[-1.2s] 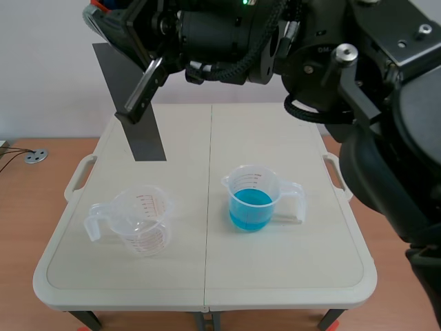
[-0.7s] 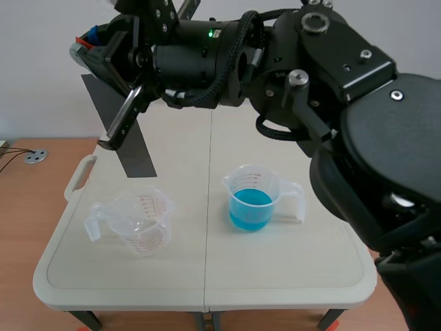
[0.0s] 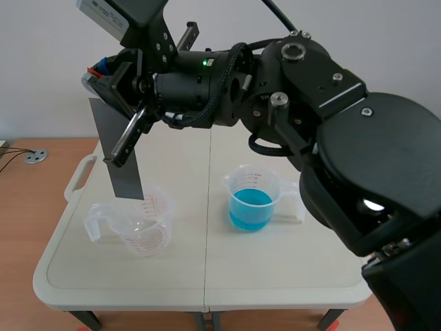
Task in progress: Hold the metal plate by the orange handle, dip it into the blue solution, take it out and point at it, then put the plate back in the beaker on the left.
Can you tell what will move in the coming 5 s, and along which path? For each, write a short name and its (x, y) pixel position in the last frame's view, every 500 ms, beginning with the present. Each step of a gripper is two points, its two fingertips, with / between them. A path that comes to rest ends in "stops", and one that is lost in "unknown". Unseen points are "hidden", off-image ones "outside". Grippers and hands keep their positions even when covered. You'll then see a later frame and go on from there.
metal plate with orange handle: (116, 142) (116, 161) (127, 178) (134, 192) (135, 201) (136, 207) (139, 203) (144, 197) stops
robot's left gripper: outside outside outside outside outside outside outside outside outside outside outside/(47, 256)
robot's right gripper: (94, 77)/(95, 75) (95, 99)/(96, 97) (111, 126)/(112, 125) (110, 154)/(111, 152) (114, 164)/(115, 163) (115, 168)/(118, 162) (117, 167)/(130, 150) (118, 163)/(150, 128) (113, 163)/(160, 123) (132, 153)/(187, 106) (164, 201)/(222, 138)

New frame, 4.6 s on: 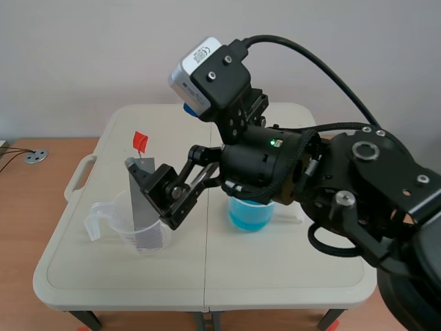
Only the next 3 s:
robot's left gripper: outside outside/(56, 245) (26, 167)/(87, 200) (53, 147)/(115, 175) (82, 143)/(140, 175) (82, 134)/(140, 166) (82, 134)/(140, 166)
robot's right gripper: (138, 160)/(193, 110) (171, 209)/(230, 142) (210, 246)/(272, 170) (236, 223)/(303, 162) (239, 223)/(307, 167) stops

